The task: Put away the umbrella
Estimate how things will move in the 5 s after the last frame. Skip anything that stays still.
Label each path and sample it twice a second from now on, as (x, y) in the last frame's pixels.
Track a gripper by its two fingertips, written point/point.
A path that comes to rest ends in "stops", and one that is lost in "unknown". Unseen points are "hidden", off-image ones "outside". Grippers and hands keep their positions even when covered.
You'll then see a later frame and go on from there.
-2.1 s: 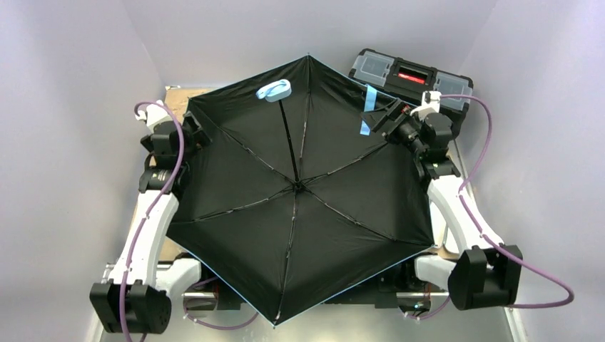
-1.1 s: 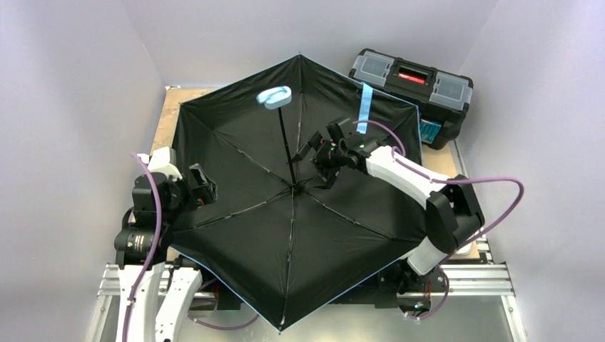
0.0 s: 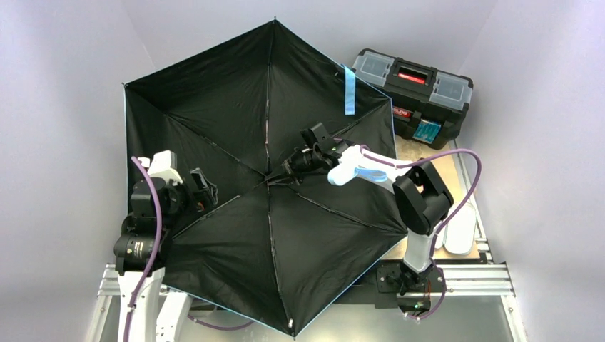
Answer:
blue and black folding umbrella: (268, 176) (241, 121) (256, 92) (265, 84) (267, 95) (270, 106) (273, 82) (302, 75) (308, 77) (298, 79) (282, 82)
robot's left gripper: (185, 194)/(216, 187) (182, 196)/(213, 190) (198, 184)/(225, 186) (230, 181)/(246, 187) (262, 195)/(277, 200) (279, 199)/(281, 199) (281, 188)/(282, 188) (291, 183)/(291, 184) (288, 188)/(288, 188) (276, 195)/(283, 202) (285, 205)/(285, 206)
robot's right gripper: (268, 180)/(269, 182) (254, 132)/(255, 134) (257, 103)/(259, 105) (267, 90)/(269, 91) (270, 103)/(272, 104) (271, 107)/(280, 112) (293, 105)/(315, 112) (302, 115)/(315, 117) (287, 111)/(288, 112) (282, 105)/(282, 105) (273, 113)/(272, 113)

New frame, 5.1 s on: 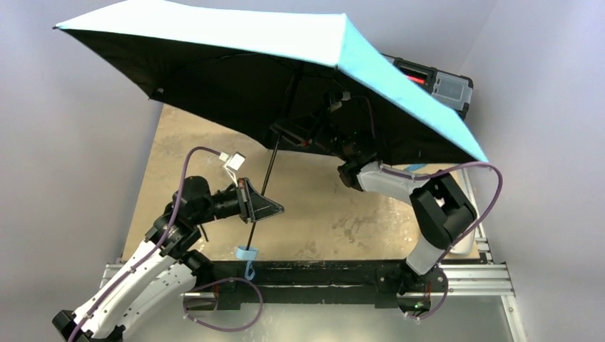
blue and black folding umbrella: (279, 83) (258, 81) (254, 81) (244, 84) (240, 84) (237, 81) (232, 81) (232, 86) (242, 100) (235, 95) (232, 88)
robot's left gripper: (282, 208)/(283, 208) (277, 204)/(278, 204) (277, 204)/(277, 204) (273, 205)/(274, 206) (273, 204)/(274, 204) (272, 204)/(273, 204) (270, 207)/(271, 207) (265, 201)/(267, 201) (264, 208)/(265, 208) (270, 202)/(271, 202) (268, 205)/(269, 205)
robot's right gripper: (276, 121)/(271, 125) (289, 132)/(301, 140) (276, 96)/(291, 106) (267, 77)/(280, 87) (255, 83)/(269, 93) (247, 73)/(262, 84) (246, 73)/(257, 80) (242, 77)/(250, 81) (250, 86)/(269, 94) (258, 121)/(270, 124) (256, 111)/(253, 115)

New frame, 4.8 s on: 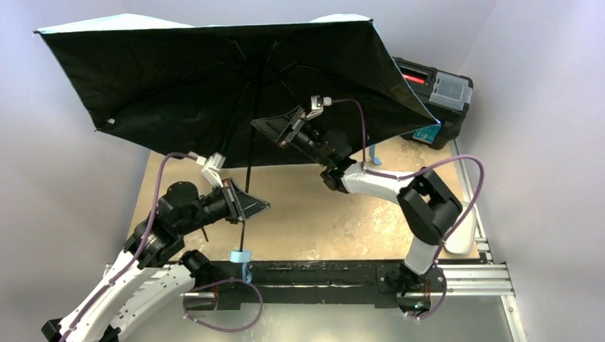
blue and black folding umbrella: (231, 91) (234, 83) (234, 78) (237, 76) (245, 71) (248, 59) (255, 64) (275, 59) (309, 61) (331, 73) (341, 81)
robot's left gripper: (269, 203)/(270, 203) (270, 203)/(271, 203) (273, 202)/(273, 202) (274, 202)/(275, 202) (250, 216)/(257, 220) (232, 225)/(243, 228) (229, 215)/(234, 221) (233, 210)/(236, 214) (242, 202)/(244, 203) (230, 195)/(233, 197) (238, 182)/(242, 183)
robot's right gripper: (253, 119)/(257, 124) (261, 92)/(249, 97) (270, 72)/(253, 77) (255, 66)/(250, 68) (249, 63)/(247, 65) (246, 30)/(244, 32) (252, 44)/(251, 46) (264, 39)/(263, 41) (277, 41)/(276, 43) (286, 69)/(286, 71) (294, 77)/(294, 80)

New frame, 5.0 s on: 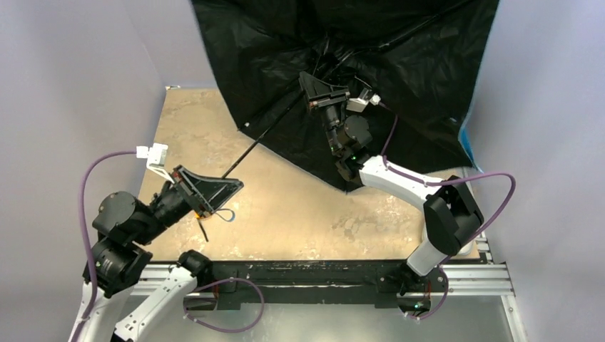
blue and black folding umbrella: (342, 81) (260, 80) (250, 100) (259, 114) (285, 116) (300, 115) (302, 117) (296, 123) (292, 124) (291, 123) (272, 121)
robot's left gripper: (242, 178)/(245, 179) (264, 148)/(268, 148) (264, 163)/(279, 164) (254, 188)/(270, 192) (260, 202)/(270, 201) (266, 188)/(270, 185) (266, 177)/(268, 179) (271, 175)/(277, 176) (276, 175)/(280, 175) (275, 171)/(278, 171) (266, 159)/(270, 159)
robot's right gripper: (295, 77)/(295, 80) (237, 122)/(237, 124) (235, 135)/(236, 135) (239, 141)/(241, 140) (261, 137)/(263, 138) (278, 138)/(278, 140) (275, 140)/(276, 142) (269, 146)/(269, 149) (266, 146)/(266, 149) (263, 142)/(267, 151) (251, 165)/(268, 160)

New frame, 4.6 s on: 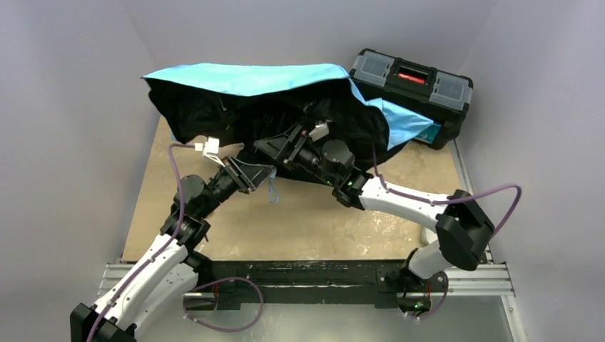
blue and black folding umbrella: (282, 120) (268, 122) (254, 123) (258, 138) (273, 160) (281, 166) (286, 179) (285, 187) (281, 196) (273, 203) (271, 201)
robot's left gripper: (270, 166)/(274, 166) (267, 156)/(271, 156) (254, 160)/(259, 158) (259, 182)/(263, 182) (266, 199)/(269, 199) (269, 202)/(273, 202) (280, 187)/(283, 186) (271, 175)/(279, 174) (231, 194)/(249, 191) (199, 159)/(217, 153) (190, 167)/(204, 158)
robot's right gripper: (255, 143)/(265, 149) (255, 167)/(271, 157) (339, 167)/(329, 121) (292, 79)/(317, 74) (289, 109)/(298, 111) (287, 146)/(289, 146) (280, 157)/(281, 157) (295, 143)/(307, 146) (322, 145)/(345, 149) (331, 194)/(351, 197) (349, 213)/(367, 219)

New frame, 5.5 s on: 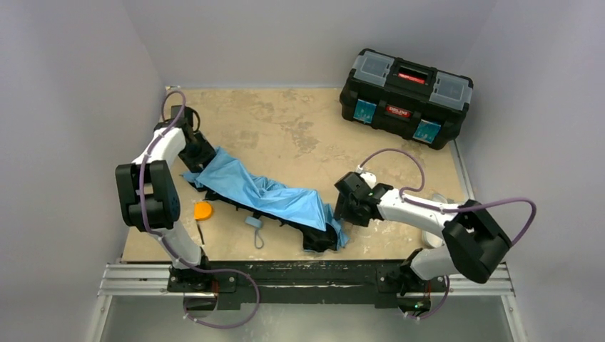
blue and black folding umbrella: (268, 201) (274, 200) (281, 200) (287, 195) (288, 192) stops
robot's left gripper: (204, 171)/(215, 163) (235, 190)/(245, 183) (264, 197)/(272, 190) (286, 177)/(298, 173) (275, 150)/(300, 154) (298, 159)/(319, 174) (331, 180)/(348, 191) (335, 184)/(349, 191) (334, 186)/(341, 189) (346, 192)/(350, 194) (343, 197)/(352, 202)
robot's right gripper: (337, 218)/(352, 222) (308, 214)/(322, 218) (293, 200)/(306, 206) (307, 192)/(320, 198) (317, 182)/(342, 192) (350, 166)/(376, 178) (378, 131)/(405, 147) (387, 128)/(415, 144) (382, 129)/(410, 144) stops

